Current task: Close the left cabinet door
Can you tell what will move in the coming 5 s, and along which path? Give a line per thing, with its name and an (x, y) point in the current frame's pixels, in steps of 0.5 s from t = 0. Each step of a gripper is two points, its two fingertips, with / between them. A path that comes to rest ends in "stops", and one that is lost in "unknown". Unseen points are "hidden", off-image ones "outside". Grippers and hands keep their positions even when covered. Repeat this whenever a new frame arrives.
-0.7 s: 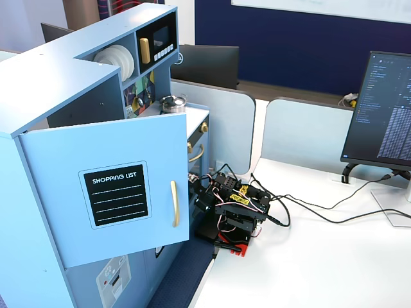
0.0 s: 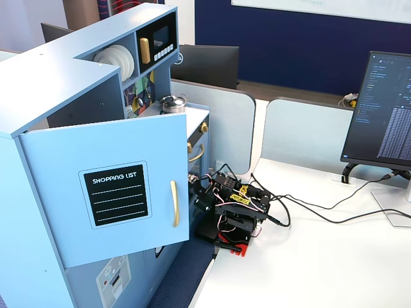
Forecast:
light blue cabinet door with shopping list: (113, 187) (113, 187) (113, 187) (112, 184) (110, 181) (97, 170) (92, 168) (87, 167) stops
black robot gripper: (189, 213)/(193, 218) (196, 232)/(202, 236) (202, 252)/(212, 255) (187, 255)/(196, 260) (166, 254)/(174, 262) (136, 212)/(141, 220) (143, 208)/(147, 215) (150, 203)/(153, 210) (166, 203)/(168, 209) (188, 208)/(192, 215) (189, 213)/(193, 218)

